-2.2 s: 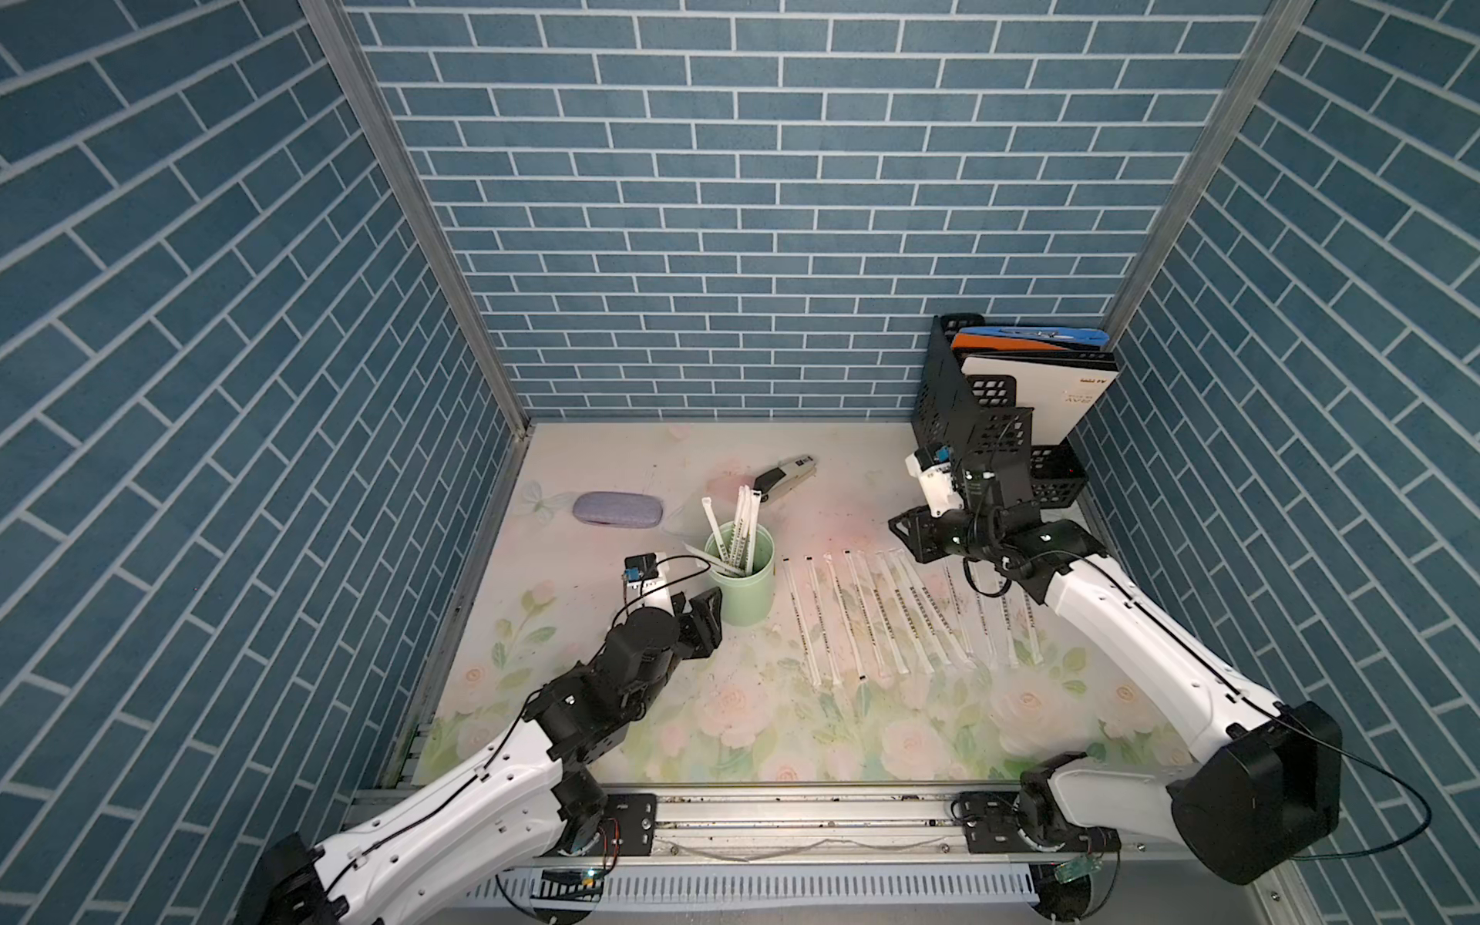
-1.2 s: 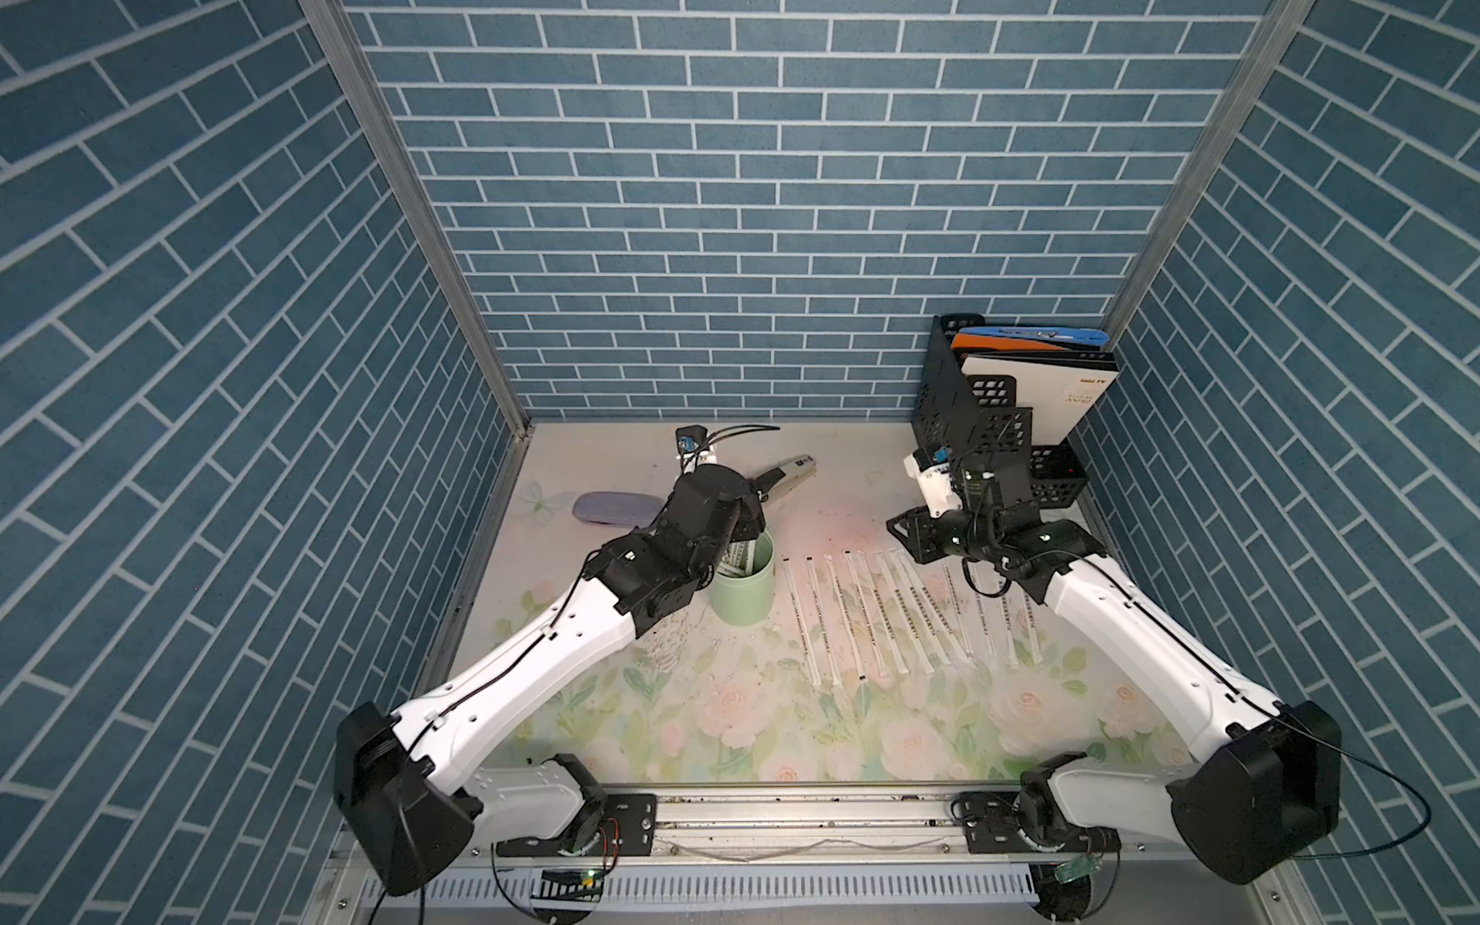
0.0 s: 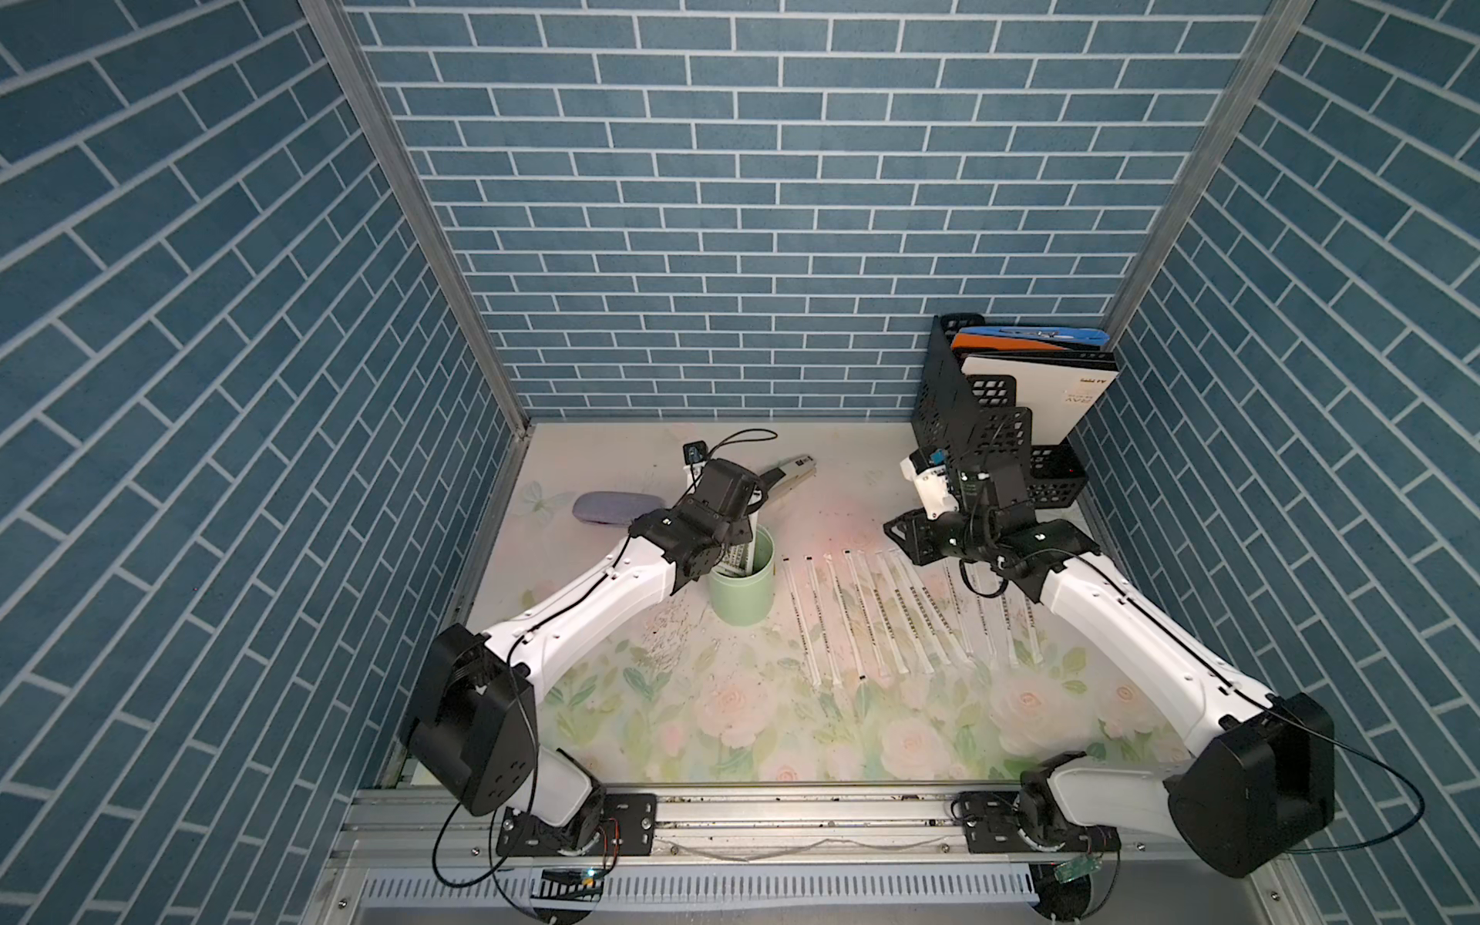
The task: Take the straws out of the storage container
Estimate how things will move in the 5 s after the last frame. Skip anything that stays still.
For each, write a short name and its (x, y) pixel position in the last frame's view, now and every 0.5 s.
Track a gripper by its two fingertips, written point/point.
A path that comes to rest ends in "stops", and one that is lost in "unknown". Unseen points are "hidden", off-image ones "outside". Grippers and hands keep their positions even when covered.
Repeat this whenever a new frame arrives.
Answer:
white wrapped straw: (721, 543) (721, 543) (725, 537) (708, 503) (678, 451) (601, 509) (628, 577) (652, 620) stops
left gripper: (724, 534)/(742, 536) (728, 534)/(735, 536) (725, 521)/(732, 523) (706, 485)/(713, 487) (675, 435)/(682, 435) (599, 465)/(606, 465) (626, 520)/(633, 520) (654, 560)/(661, 560) (666, 527)/(680, 528) (678, 494)/(698, 496) (723, 508)/(747, 511)

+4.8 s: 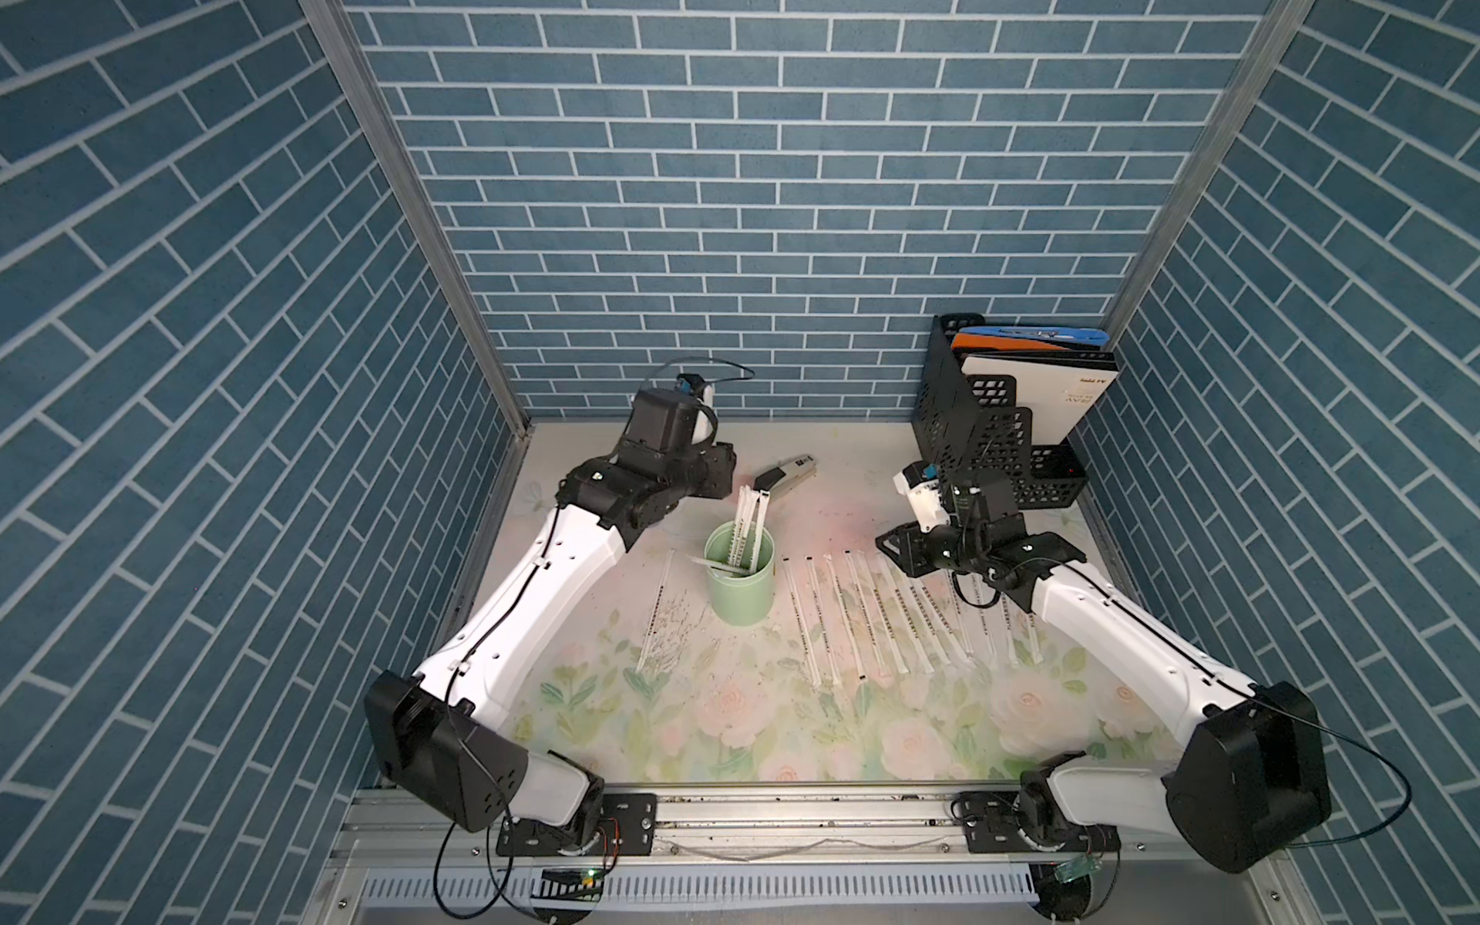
white wrapped straw: (756, 539) (756, 539) (756, 539) (754, 537) (754, 530) (742, 512) (682, 447) (616, 471) (583, 519) (601, 555) (618, 592)
left gripper: (708, 488)/(731, 490) (747, 539)/(770, 541) (754, 541)/(775, 543) (757, 535)/(766, 538) (755, 524)/(763, 527) (742, 505)/(749, 507) (682, 449)/(691, 450) (620, 455)/(628, 455) (590, 483)/(597, 483) (608, 513)/(615, 513) (625, 542)/(632, 542)

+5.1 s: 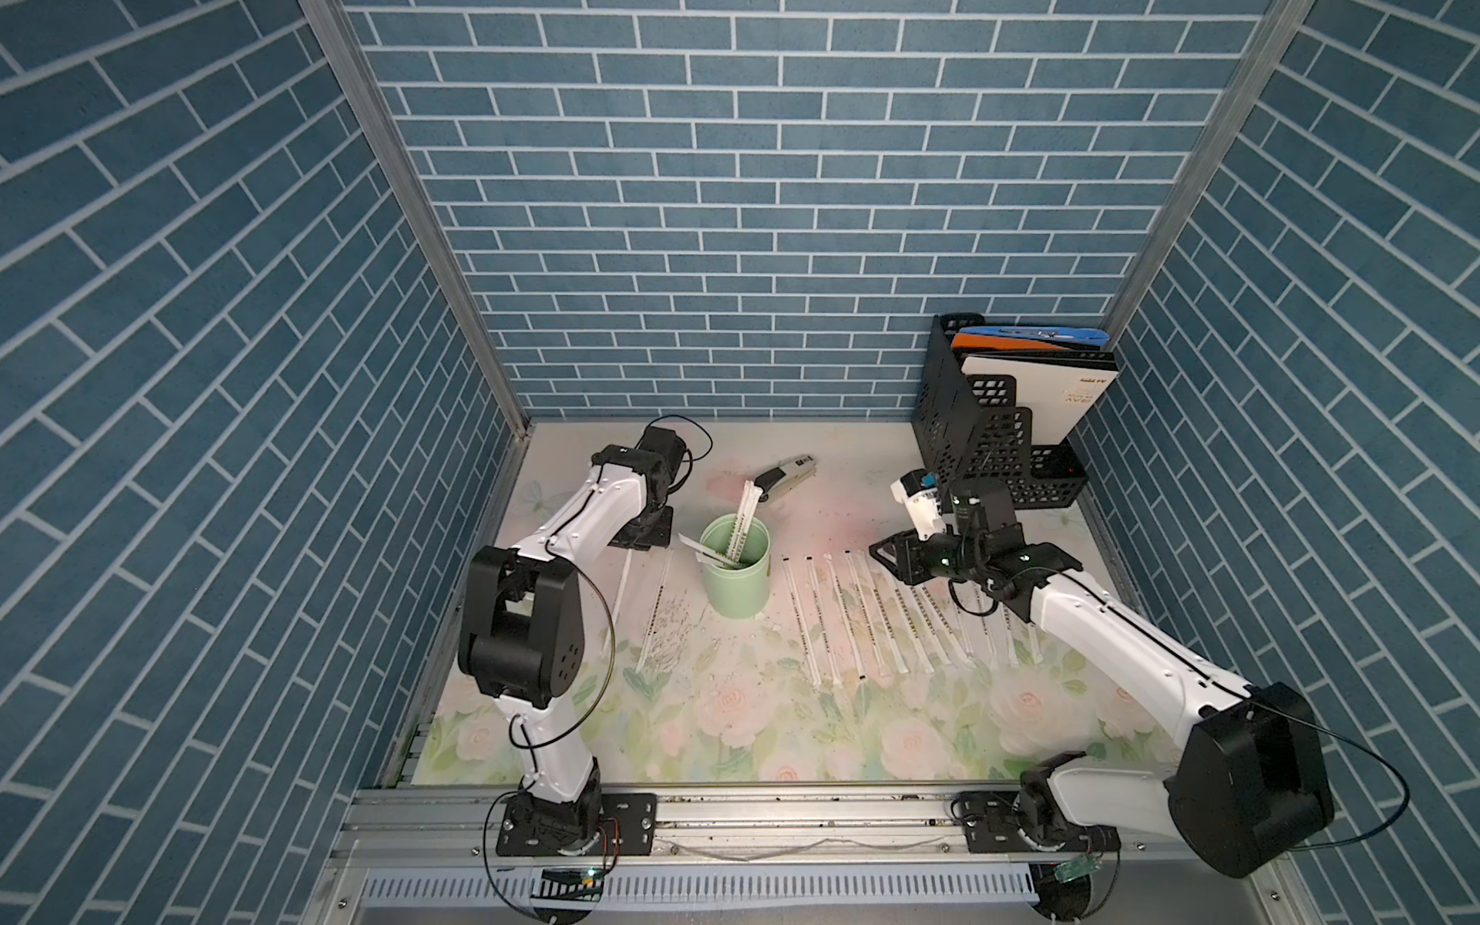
left gripper: (629, 548)/(636, 548) (627, 557)/(641, 557) (622, 557)/(647, 560) (630, 501)/(655, 502) (691, 502)/(710, 506) (717, 518)/(735, 523) (719, 530)/(738, 532) (716, 531)/(733, 533) (715, 532)/(729, 535) stops

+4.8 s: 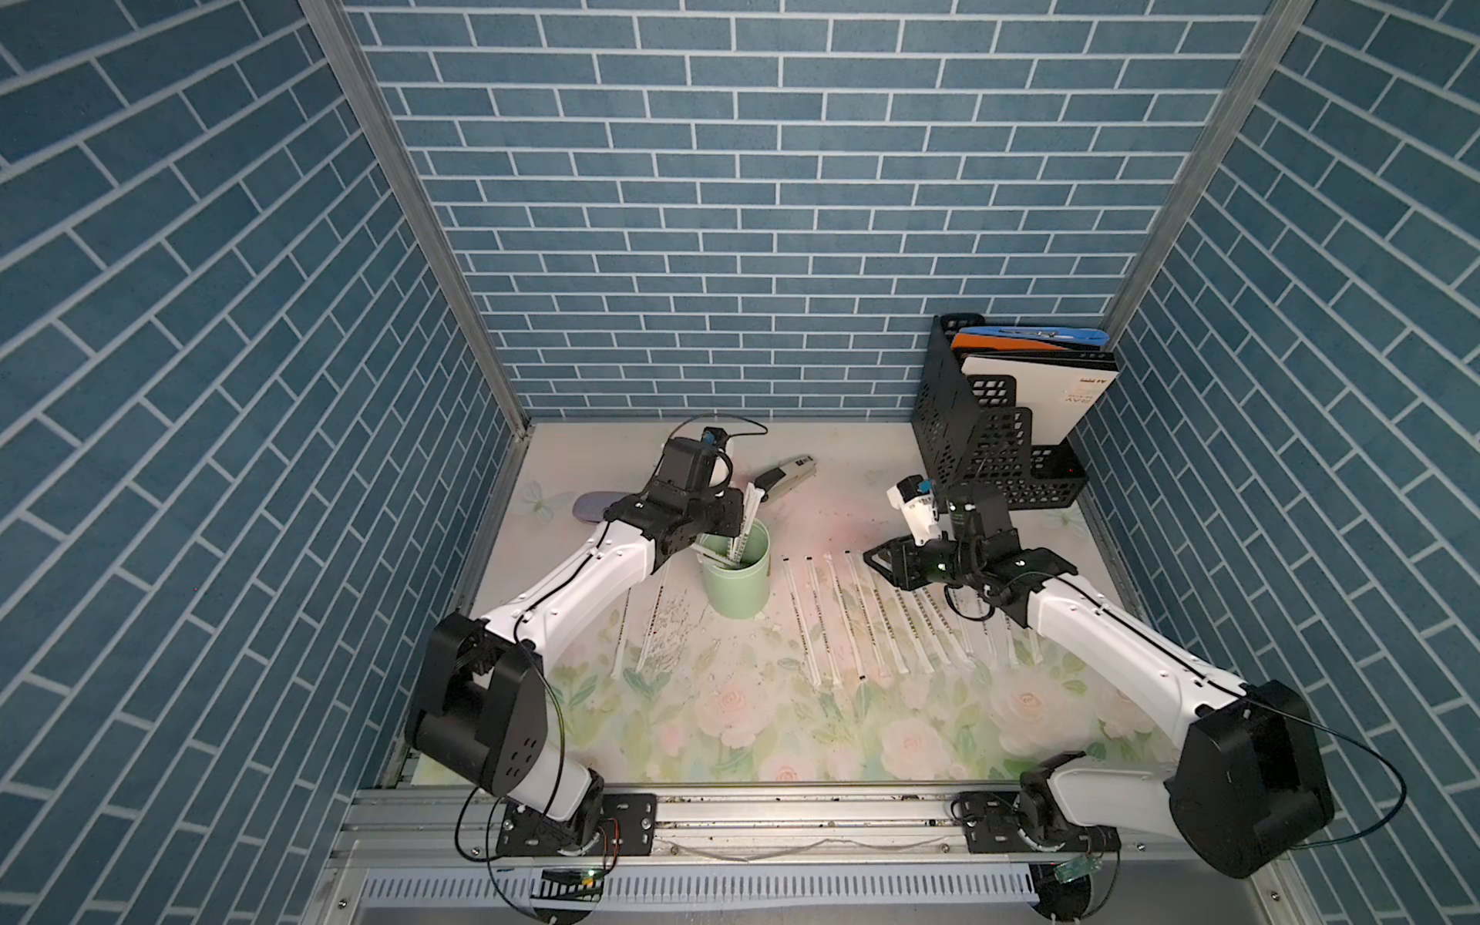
white wrapped straw: (719, 557) (717, 552) (719, 521) (673, 450) (610, 438) (589, 506) (600, 574) (605, 599) (606, 610) stops
left gripper: (715, 534)/(721, 536) (715, 525)/(721, 527) (715, 497)/(721, 497) (666, 435)/(673, 435) (606, 425)/(613, 425) (589, 468)/(596, 468) (600, 521)/(607, 521) (608, 542)/(614, 542) (610, 552)/(617, 552) (609, 556)/(619, 556) (605, 557)/(629, 559)

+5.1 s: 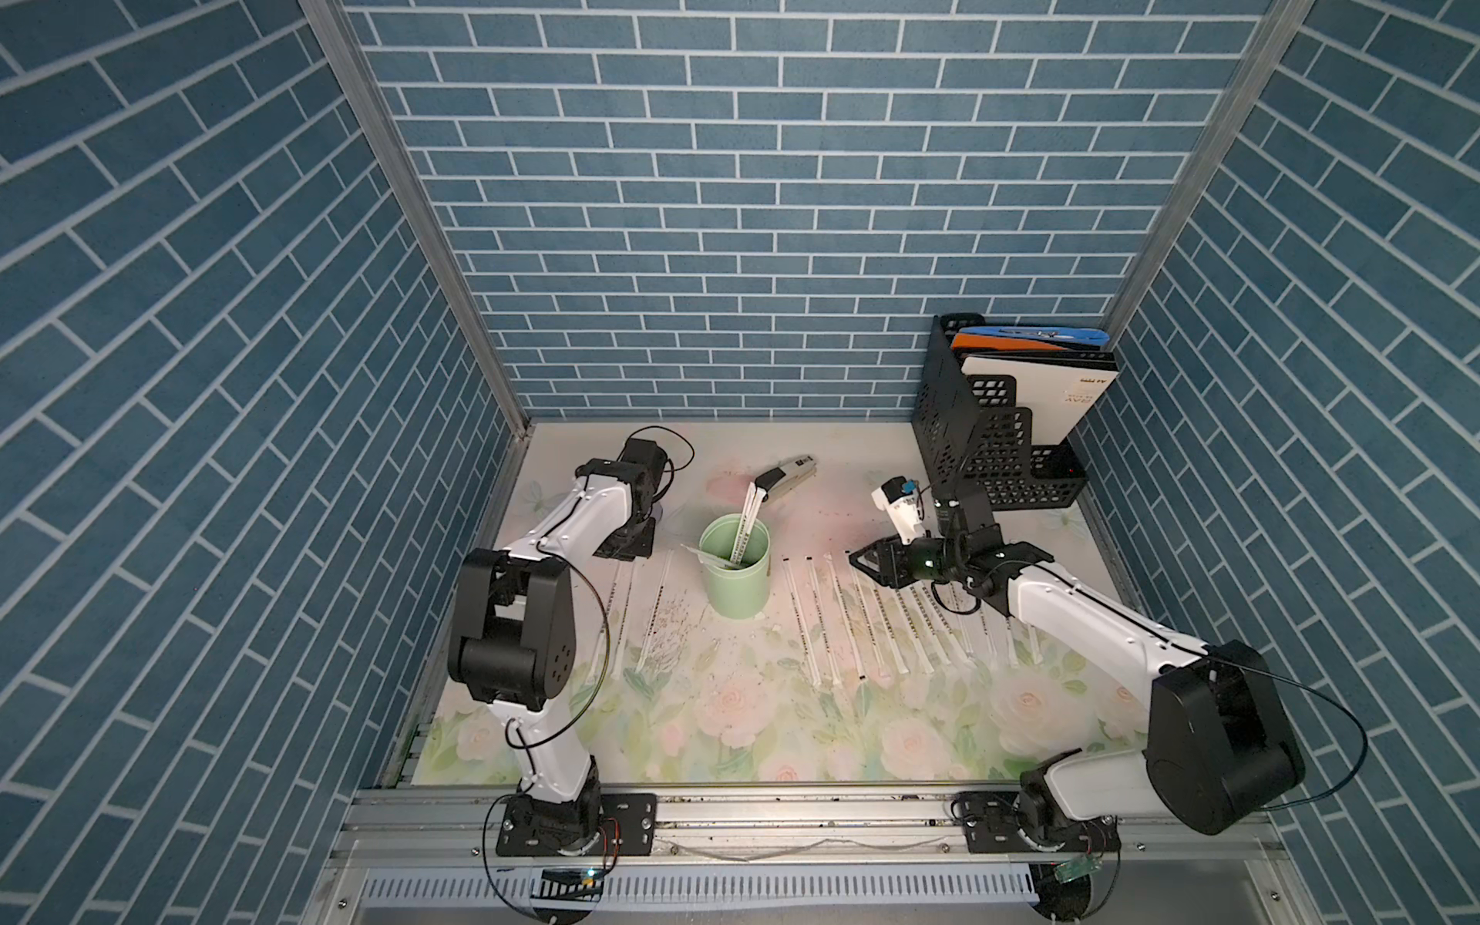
left gripper: (604, 557)/(631, 560) (619, 526)/(647, 527) (674, 506)/(696, 506) (722, 521)/(742, 523) (731, 525)/(748, 527) (732, 525)/(746, 527) (735, 524)/(742, 526) (732, 520)/(739, 520) (726, 504)/(733, 504) (719, 489)/(726, 489) (680, 469)/(687, 469)

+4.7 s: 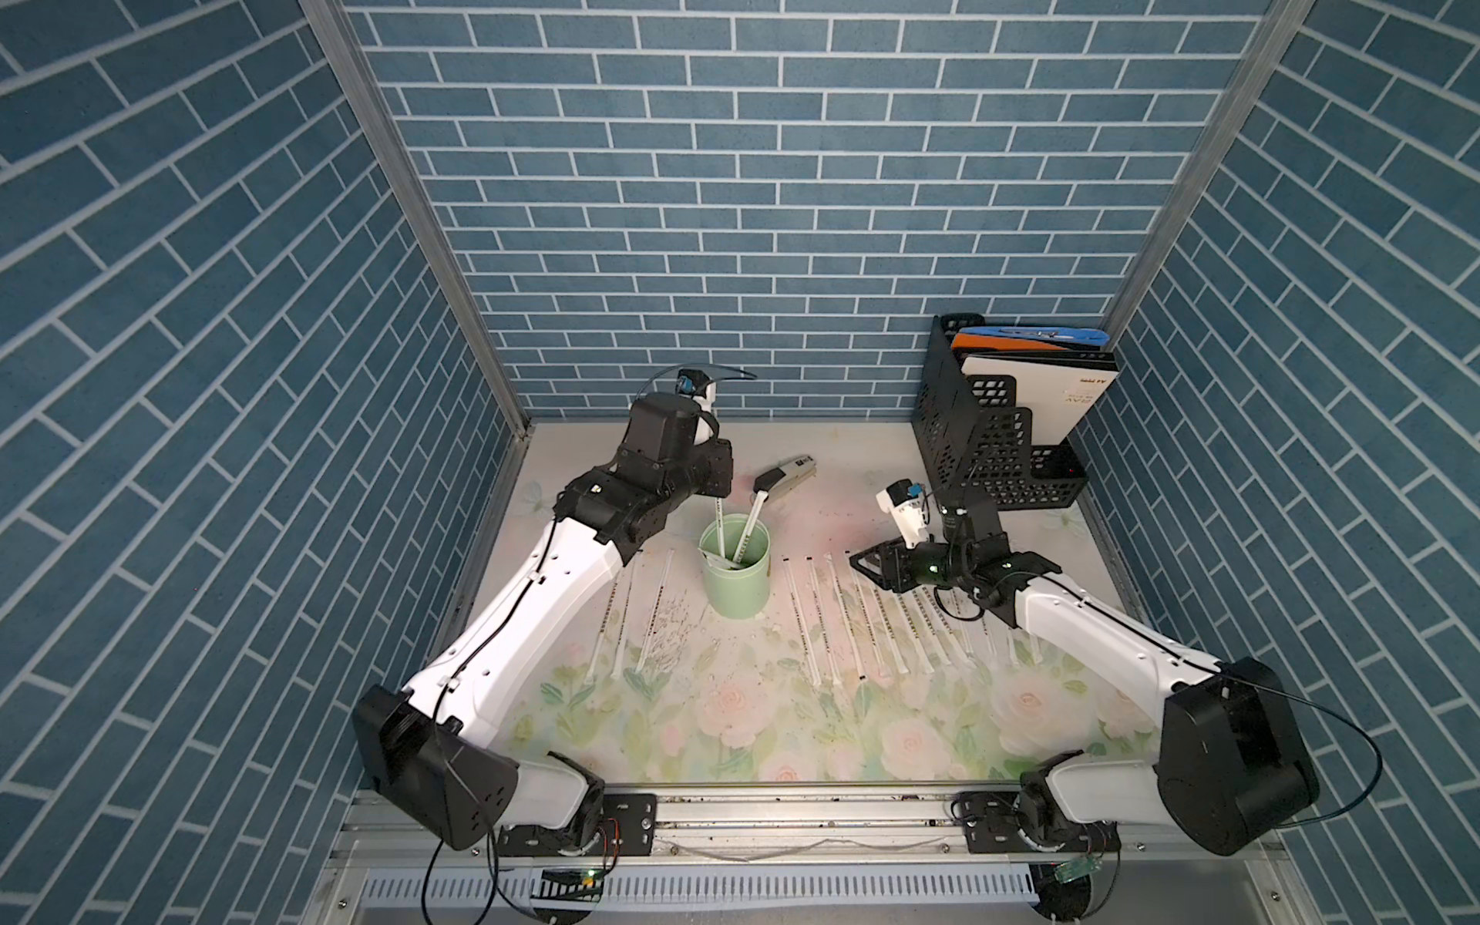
white wrapped straw: (719, 509) hidden hidden (572, 560) (574, 601) (577, 619) stops
left gripper: (717, 483)/(724, 483) (655, 459)/(662, 459) (599, 452)/(606, 452) (583, 507)/(590, 507) (594, 543)/(601, 543) (602, 562)/(609, 563) (604, 565)/(611, 567) (603, 569)/(614, 569) (599, 566)/(623, 571) (599, 564)/(627, 569) (647, 510)/(672, 510)
right gripper: (849, 557)/(853, 564) (845, 555)/(850, 562) (841, 553)/(845, 560) (836, 554)/(841, 561) (834, 556)/(839, 563) (832, 557)/(837, 564) (830, 555)/(834, 562) (828, 555)/(832, 562) (826, 555)/(830, 562) stops

